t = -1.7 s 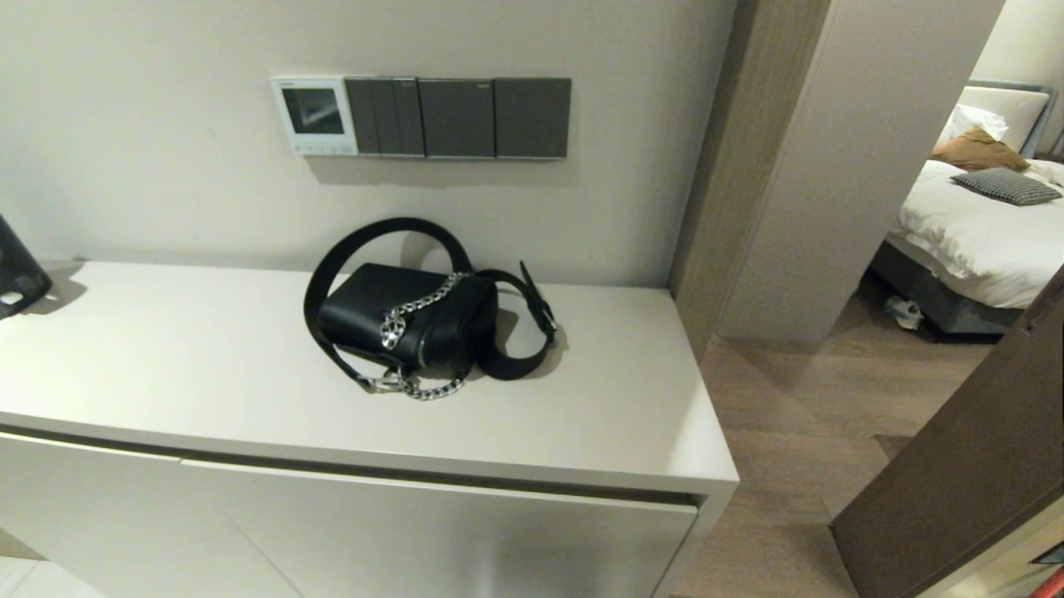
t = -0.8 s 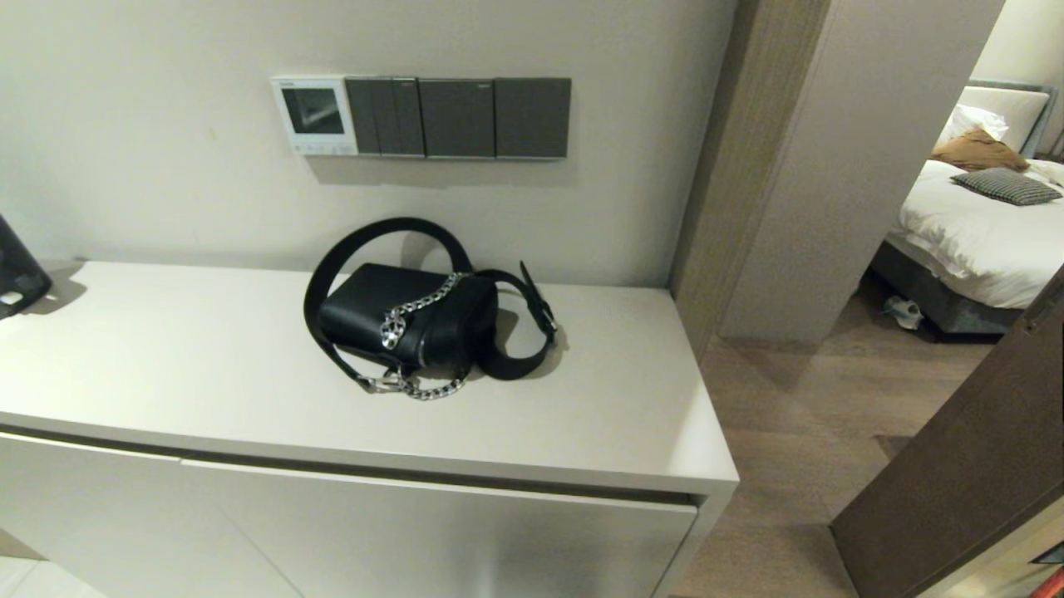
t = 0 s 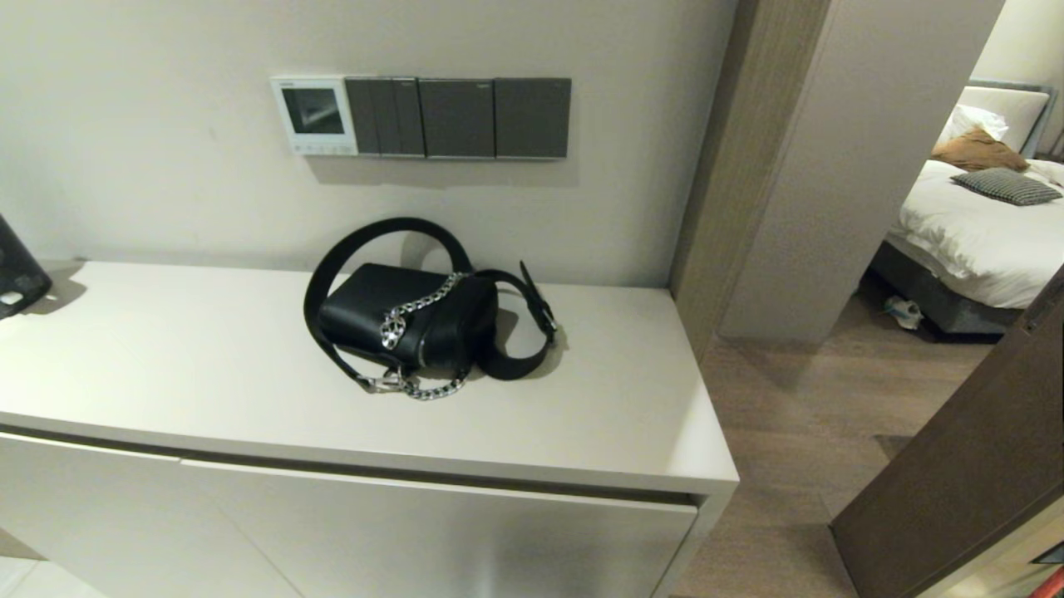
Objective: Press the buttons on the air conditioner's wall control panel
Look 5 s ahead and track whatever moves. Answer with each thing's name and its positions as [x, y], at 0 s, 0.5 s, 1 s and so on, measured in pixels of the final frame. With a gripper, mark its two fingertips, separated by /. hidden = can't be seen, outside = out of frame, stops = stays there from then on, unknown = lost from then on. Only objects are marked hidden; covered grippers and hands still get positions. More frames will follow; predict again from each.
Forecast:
robot's left gripper: outside outside outside outside [120, 123]/[122, 123] [260, 131]/[262, 131] [309, 138]/[310, 138] [332, 144]/[333, 143] [339, 149]/[341, 149] stops

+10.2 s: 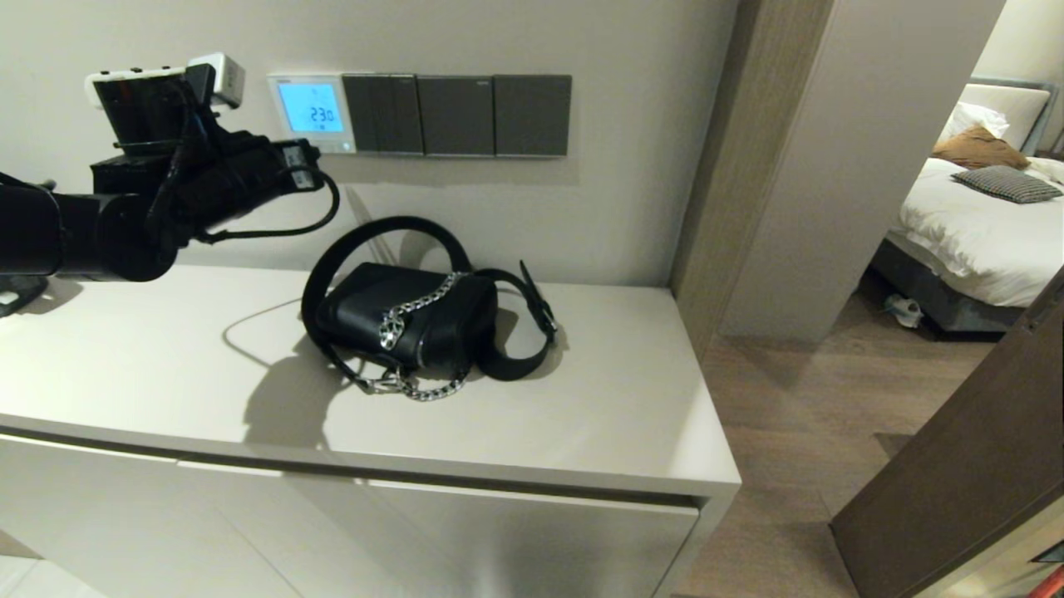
robot's left gripper: [312, 150]/[313, 150] [316, 157]/[317, 156] [314, 155]/[316, 155] [283, 135]/[284, 134] [184, 101]/[186, 101] [46, 232]/[49, 232] outside outside outside outside outside

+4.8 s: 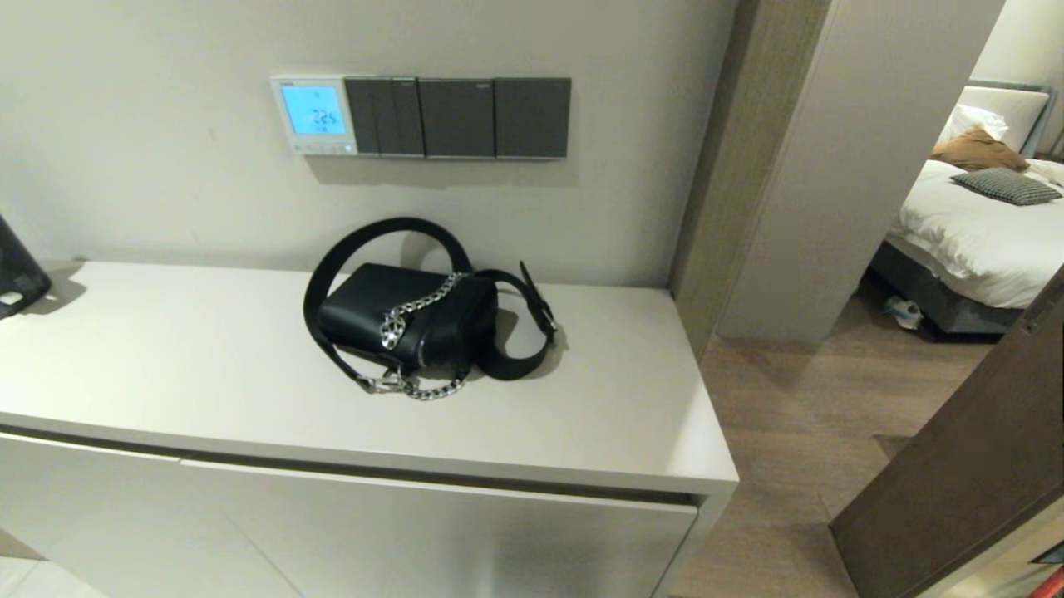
robot's left gripper: outside outside outside outside outside outside outside outside [20, 153]/[22, 153] [208, 94]/[210, 94] [306, 125]/[307, 125]

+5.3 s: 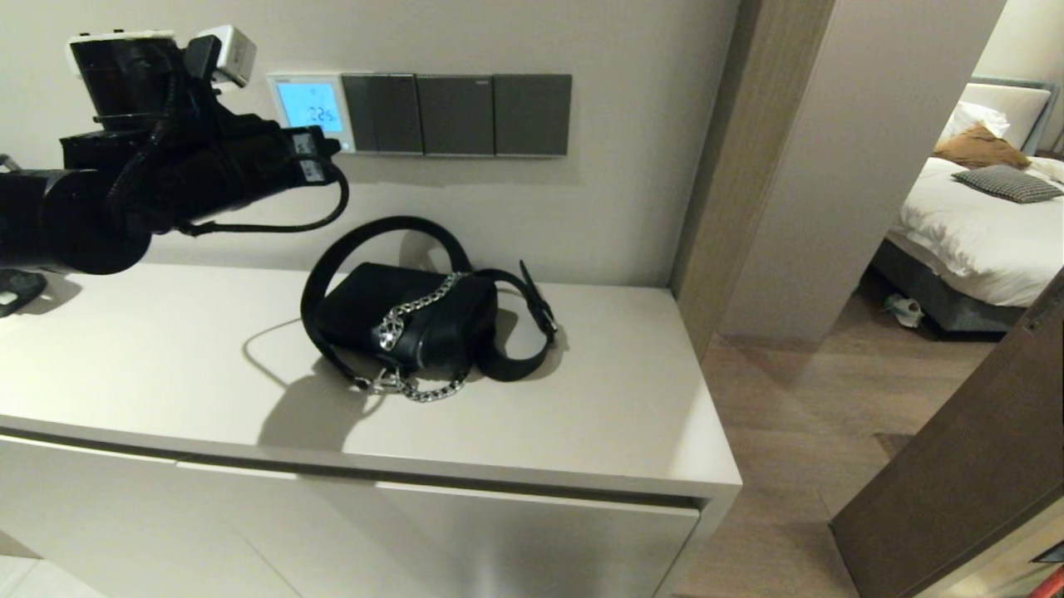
robot's left gripper: [333, 142]/[335, 142] [348, 153]/[350, 153] [346, 151]/[347, 151] [344, 154]/[346, 154] [336, 151]/[337, 151] [285, 108]/[287, 108] [91, 62]/[94, 61] outside outside outside outside

